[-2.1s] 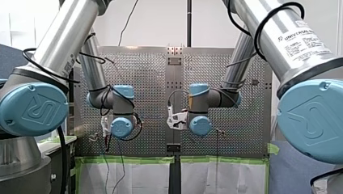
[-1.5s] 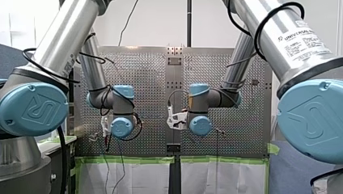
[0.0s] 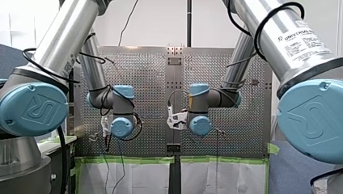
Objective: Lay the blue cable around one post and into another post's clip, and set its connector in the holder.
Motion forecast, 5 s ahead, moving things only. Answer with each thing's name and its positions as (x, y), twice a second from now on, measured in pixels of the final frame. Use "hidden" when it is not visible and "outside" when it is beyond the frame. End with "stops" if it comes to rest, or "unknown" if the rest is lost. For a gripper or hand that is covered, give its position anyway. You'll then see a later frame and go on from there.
blue cable: (122, 156) (122, 156) (122, 156) (122, 156) (122, 156) (122, 156) (123, 157) (124, 160) (124, 159) (124, 154) (124, 146)
robot's left gripper: (135, 118) (135, 118) (135, 118) (135, 118) (135, 118) (134, 118) (134, 118) (140, 125) (139, 128) (138, 118) (138, 110)
robot's right gripper: (186, 115) (186, 115) (186, 115) (186, 115) (186, 115) (186, 115) (186, 115) (185, 133) (187, 134) (185, 120) (186, 106)

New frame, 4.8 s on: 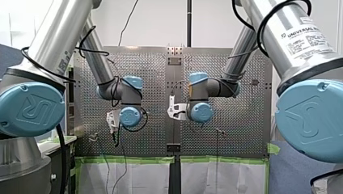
blue cable: (124, 150) (123, 141) (123, 132) (120, 124) (112, 118) (107, 114) (105, 111) (101, 112) (99, 112) (101, 114) (101, 116)
robot's left gripper: (138, 113) (134, 105) (130, 92) (126, 72) (113, 58) (103, 45) (105, 47) (98, 47) (97, 48) (98, 54) (95, 59)
robot's right gripper: (185, 112) (185, 93) (181, 66) (175, 63) (172, 55) (167, 46) (164, 44) (162, 48) (161, 47) (161, 50) (162, 53)

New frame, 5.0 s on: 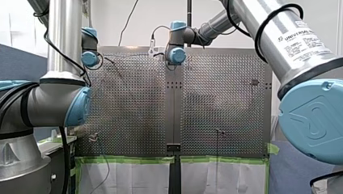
blue cable: (101, 116) (102, 117) (103, 118) (104, 120) (106, 120) (106, 120) (106, 120) (106, 119) (107, 117) (111, 113) (115, 108)
robot's left gripper: (95, 59) (96, 66) (99, 71) (102, 72) (106, 70) (108, 73) (105, 74) (103, 77) (100, 78) (101, 75) (102, 80)
robot's right gripper: (162, 53) (162, 57) (164, 60) (163, 61) (163, 62) (164, 64) (163, 64) (165, 67) (177, 78) (191, 86) (207, 87)

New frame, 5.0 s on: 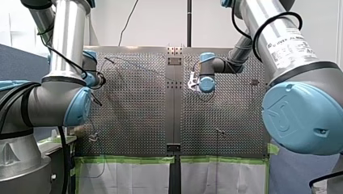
blue cable: (115, 108) (120, 103) (126, 100) (131, 101) (135, 103) (137, 106) (138, 108) (136, 110) (137, 111) (138, 113) (138, 114)
robot's left gripper: (102, 80) (103, 80) (103, 80) (103, 80) (103, 80) (103, 80) (104, 80) (105, 80) (107, 80) (107, 81) (109, 75)
robot's right gripper: (207, 87) (219, 88) (238, 99) (255, 118) (260, 134) (258, 142) (264, 144) (254, 142) (256, 144) (255, 151) (249, 150)

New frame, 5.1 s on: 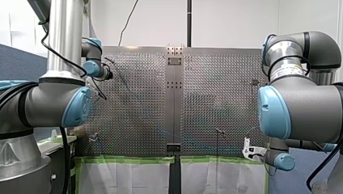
robot's left gripper: (110, 75) (109, 79) (110, 72) (105, 70) (96, 59) (102, 40) (109, 38) (112, 35) (109, 46) (109, 50) (105, 52)

